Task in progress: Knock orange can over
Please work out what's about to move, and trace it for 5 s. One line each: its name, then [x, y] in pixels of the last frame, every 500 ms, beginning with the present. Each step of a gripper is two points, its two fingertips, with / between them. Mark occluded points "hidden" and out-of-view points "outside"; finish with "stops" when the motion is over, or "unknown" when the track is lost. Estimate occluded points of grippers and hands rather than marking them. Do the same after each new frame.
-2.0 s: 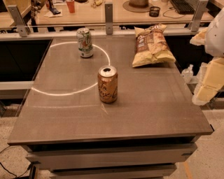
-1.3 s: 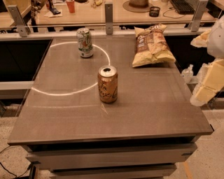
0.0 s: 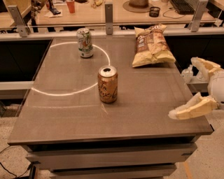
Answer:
robot gripper: [170, 115]/[193, 60] [157, 110]/[180, 57] [148, 111]/[169, 58] [141, 114]/[159, 62] [134, 118]/[150, 66] [128, 122]/[142, 71] [118, 125]/[133, 76] [107, 127]/[124, 80] [101, 123]/[117, 77] [97, 117]/[110, 74] [93, 107]/[103, 74]

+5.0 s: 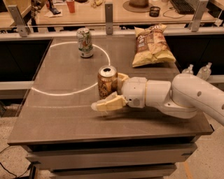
orange soda can: [108, 84] [104, 86] [105, 78] [106, 66] [107, 58] [108, 55] [108, 59] [102, 63] [99, 70] [99, 76] [99, 83]
robot gripper: [93, 107]/[103, 74] [92, 96]/[97, 78] [93, 87]/[98, 71] [94, 76]/[99, 60] [97, 72]/[96, 52] [100, 73]/[93, 51] [105, 78]/[92, 56] [104, 82]/[90, 60] [105, 88]/[89, 66] [107, 92]/[89, 71] [109, 96]/[87, 78]

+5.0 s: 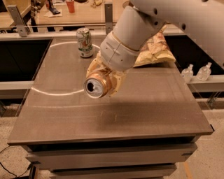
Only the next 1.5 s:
orange soda can: [99, 83] [99, 90] [98, 92] [99, 98]
robot gripper: [109, 96]/[87, 78] [109, 101]/[86, 85] [109, 102]/[86, 87] [111, 105]/[88, 92]

